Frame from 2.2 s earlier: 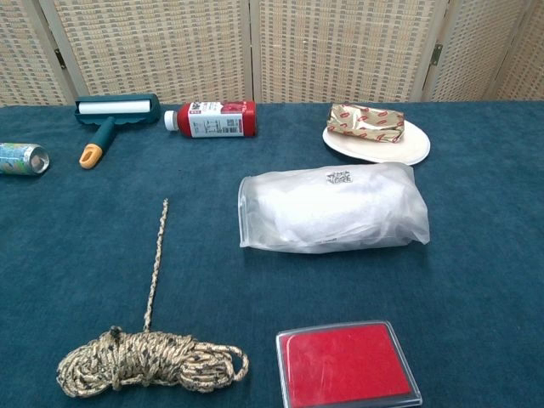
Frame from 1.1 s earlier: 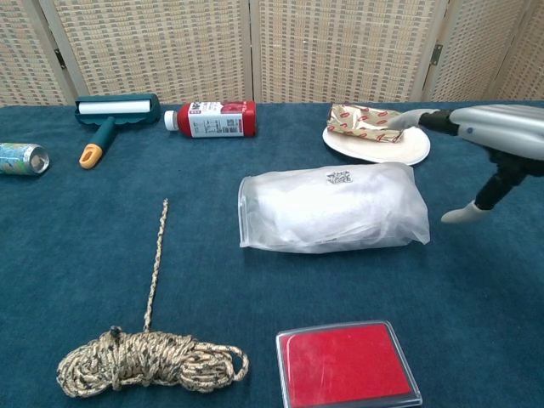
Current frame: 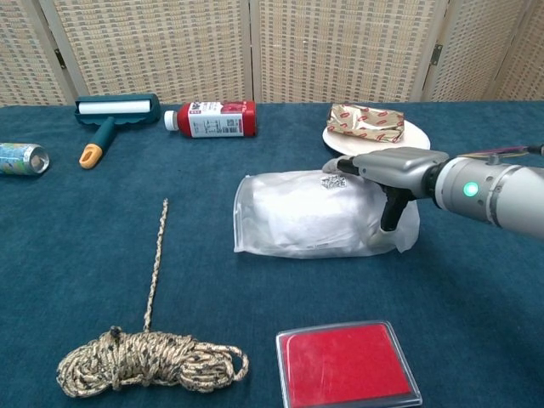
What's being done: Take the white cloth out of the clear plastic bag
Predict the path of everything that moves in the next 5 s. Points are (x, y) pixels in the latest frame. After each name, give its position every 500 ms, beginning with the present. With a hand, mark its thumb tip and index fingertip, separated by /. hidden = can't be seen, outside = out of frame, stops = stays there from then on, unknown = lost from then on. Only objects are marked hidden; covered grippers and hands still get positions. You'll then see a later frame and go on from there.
clear plastic bag: (325, 214) (325, 211) (322, 163) (299, 125) (270, 94) (258, 81) (258, 74) (260, 72) (262, 72) (265, 81) (290, 111)
white cloth: (319, 212) (320, 214) (318, 169) (298, 135) (275, 108) (264, 93) (263, 84) (263, 78) (263, 72) (264, 86) (270, 114)
left robot hand: outside outside outside outside (113, 65)/(119, 3) (148, 61)/(157, 0) (174, 70)/(187, 0) (194, 62)/(204, 1) (200, 20)/(202, 3) (180, 25)/(182, 7) (136, 66)/(143, 50)
right robot hand: (370, 242)/(323, 169) (360, 241)/(325, 186) (358, 198)/(329, 137) (352, 168)/(319, 98) (344, 145)/(305, 65) (330, 129)/(292, 47) (325, 120)/(288, 37) (322, 118)/(286, 34) (320, 120)/(285, 36) (330, 129)/(294, 50) (349, 153)/(315, 83)

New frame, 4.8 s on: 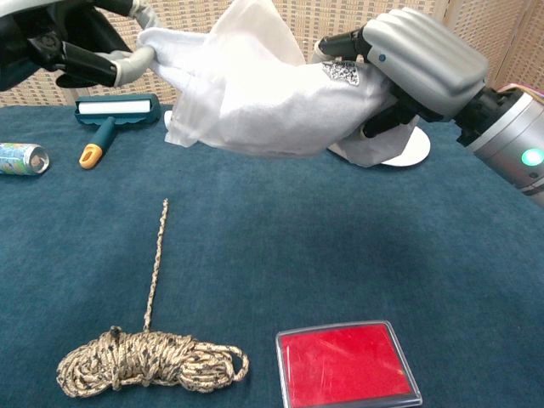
clear plastic bag: (282, 95) (302, 134) (314, 212) (331, 217) (340, 227) (338, 224) (337, 224) (329, 228) (353, 221) (406, 206) (460, 189)
white cloth: (268, 99) (274, 136) (241, 211) (251, 216) (250, 225) (247, 224) (246, 224) (239, 227) (237, 220) (213, 213) (192, 211)
left robot hand: (153, 53)/(158, 32) (110, 85)/(122, 76) (109, 134)/(122, 128) (115, 148)/(127, 142) (118, 150)/(131, 145) (117, 150)/(130, 145) (120, 150)/(133, 144) (115, 152)/(128, 147) (98, 154)/(111, 147) (58, 153)/(71, 147) (21, 146)/(35, 140)
right robot hand: (343, 140)/(310, 67) (357, 173)/(322, 107) (376, 210)/(314, 117) (401, 217)/(339, 129) (419, 242)/(357, 164) (455, 229)/(383, 140) (455, 193)/(395, 106) (424, 210)/(367, 145) (435, 194)/(403, 160) (489, 173)/(467, 153) (537, 159)/(513, 139)

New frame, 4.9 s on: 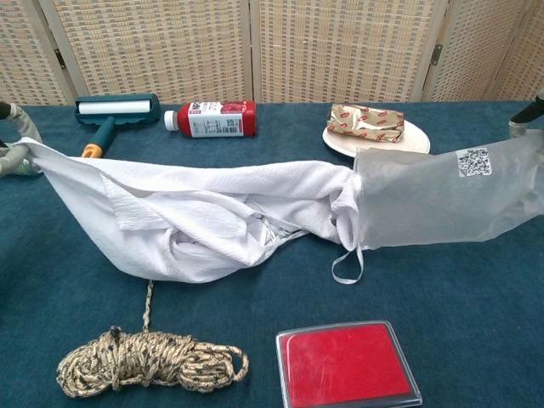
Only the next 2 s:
clear plastic bag: (455, 192) (480, 176) (475, 192) (478, 208) (479, 211)
white cloth: (196, 211) (180, 212) (207, 221) (212, 223) (212, 223)
left robot hand: (26, 149)/(40, 144) (0, 135)/(15, 127) (7, 154)/(14, 74) outside outside
right robot hand: (537, 159)/(513, 139) outside (542, 115)/(521, 40) outside outside

